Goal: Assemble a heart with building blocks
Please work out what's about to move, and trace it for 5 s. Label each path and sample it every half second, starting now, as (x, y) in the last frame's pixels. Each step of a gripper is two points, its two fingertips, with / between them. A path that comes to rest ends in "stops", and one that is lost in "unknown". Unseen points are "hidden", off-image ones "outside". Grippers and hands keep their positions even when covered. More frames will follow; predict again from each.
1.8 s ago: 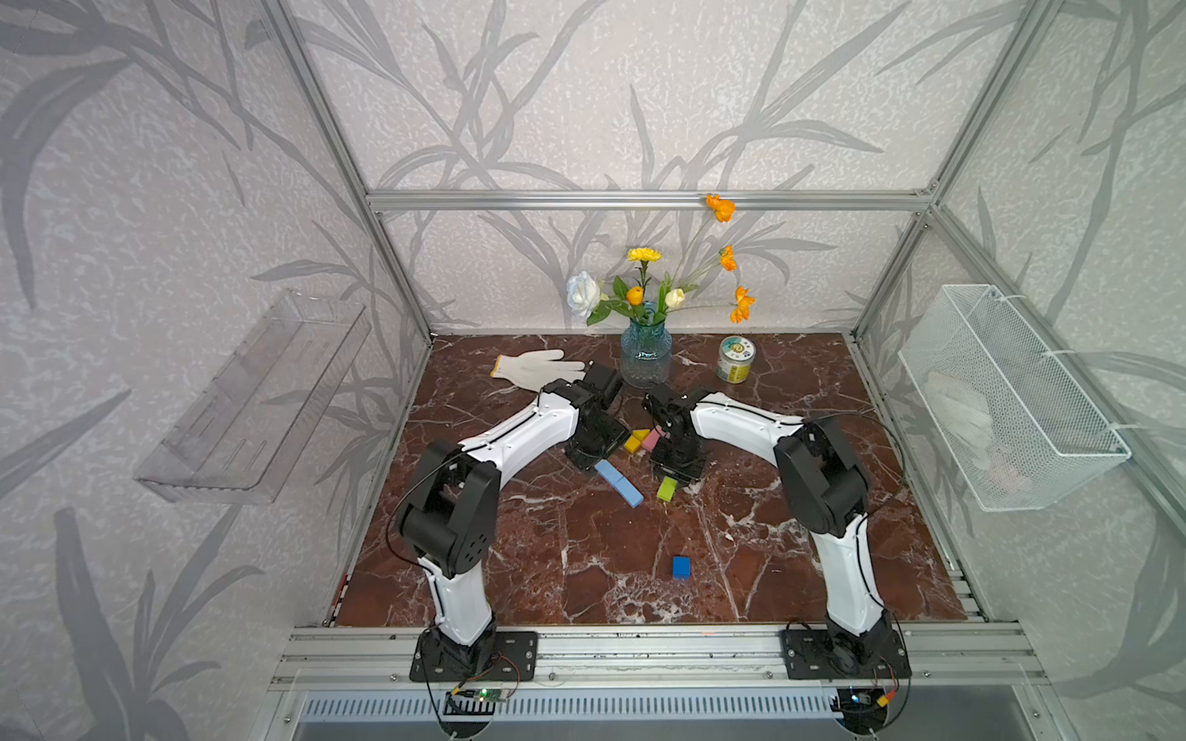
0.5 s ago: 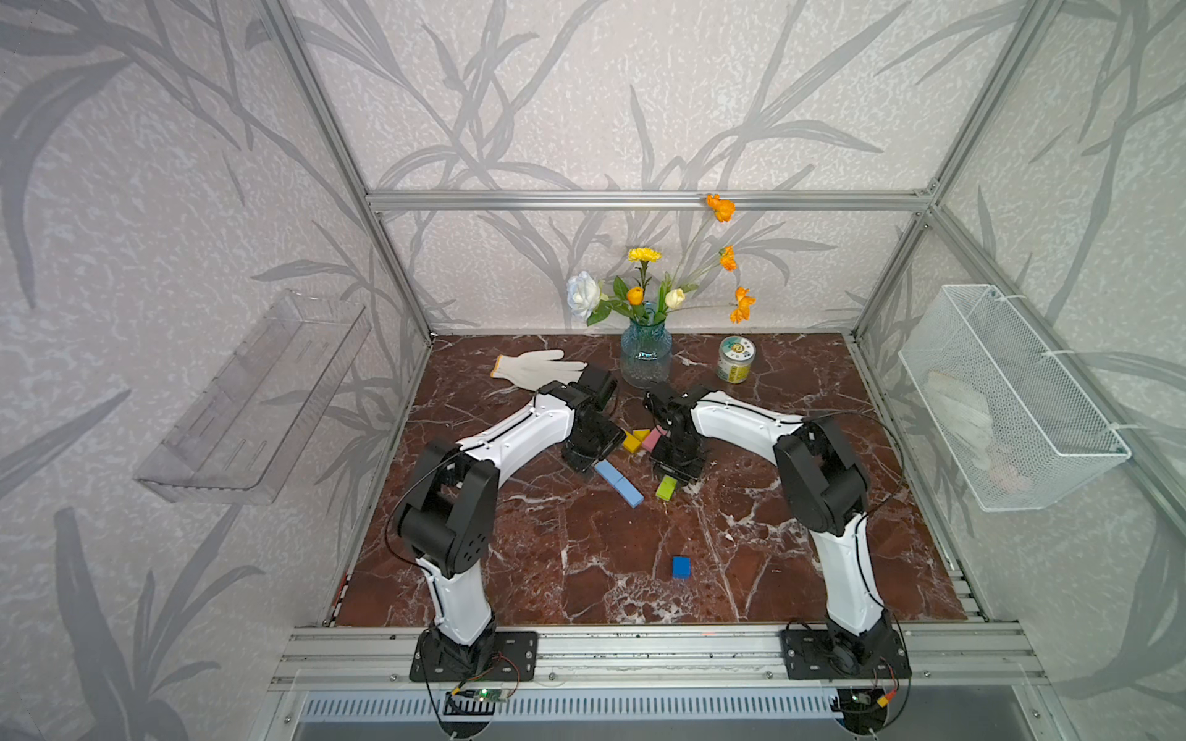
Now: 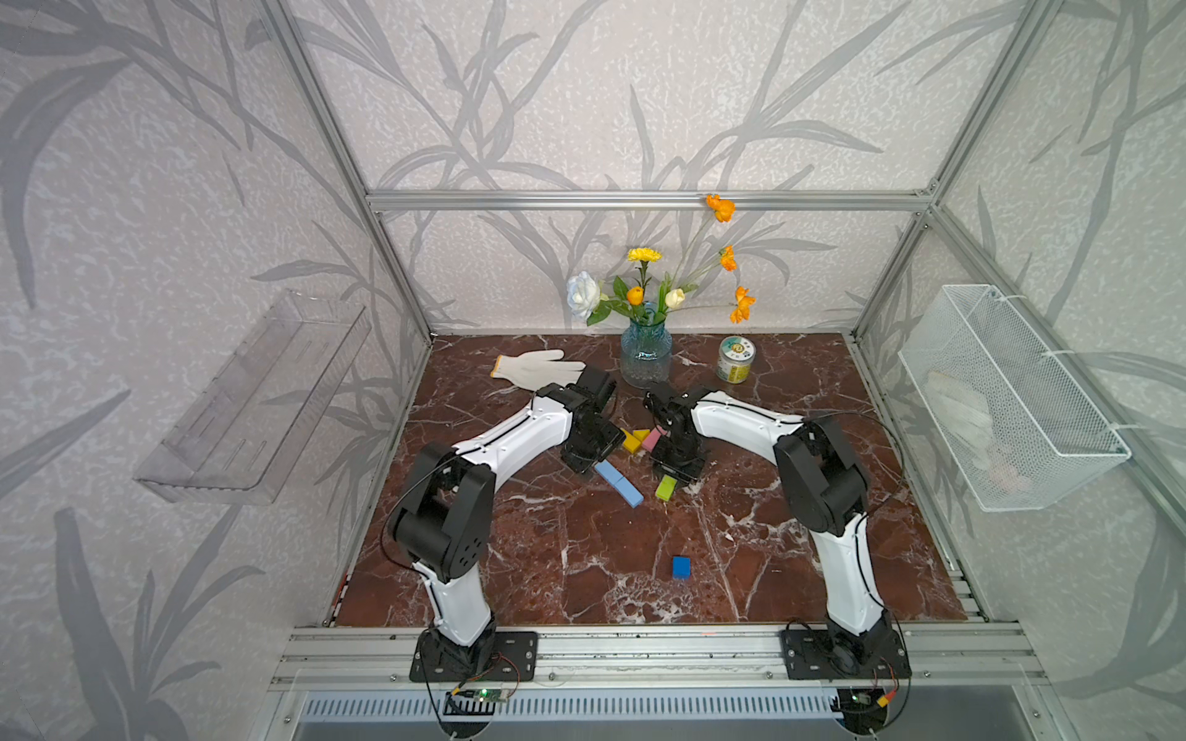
robot's left gripper: (593, 472)/(615, 448) (592, 472)/(614, 447) (585, 463)/(608, 438) (577, 474)/(601, 449) (574, 480)/(598, 455) (567, 484)/(592, 459) (565, 485)/(589, 459) (559, 480)/(582, 453) stops
robot's right gripper: (661, 479)/(674, 486) (653, 474)/(678, 487) (663, 487)/(689, 492) (680, 541)/(705, 534) (669, 566)/(695, 560) (669, 571)/(691, 566) (673, 571)/(687, 567) (638, 527)/(650, 518) (643, 515)/(653, 505) stops

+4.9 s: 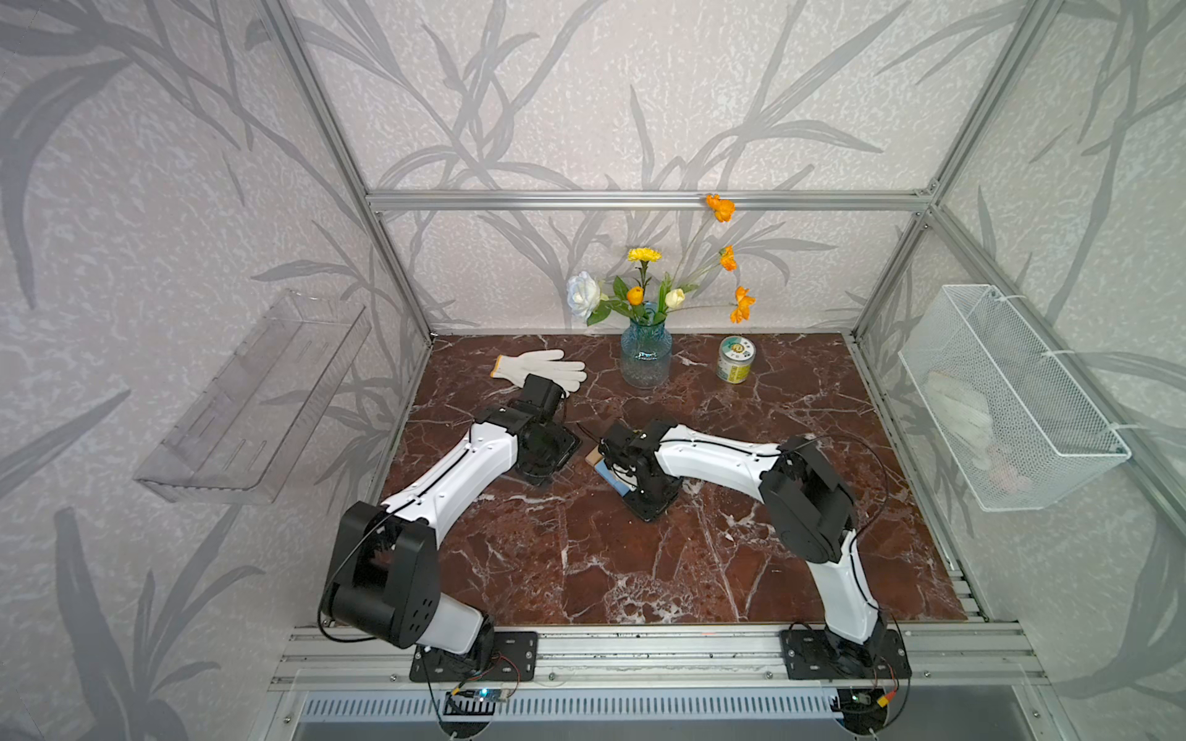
robot's left gripper: (552, 478)/(574, 450) (551, 477)/(573, 449) (553, 476)/(575, 448) (554, 475)/(576, 447) (554, 476)/(576, 448) (555, 475)/(577, 447) (555, 474)/(576, 447) (554, 474)/(576, 447) (554, 474)/(575, 446) (544, 451)/(570, 426) (425, 438)/(476, 414)
robot's right gripper: (647, 517)/(656, 508) (647, 517)/(659, 504) (645, 512)/(659, 497) (645, 510)/(659, 495) (645, 502)/(656, 491) (660, 517)/(660, 517) (659, 523)/(659, 523) (663, 514)/(664, 514) (661, 508)/(662, 508) (667, 476)/(686, 465) (764, 444)/(816, 440)

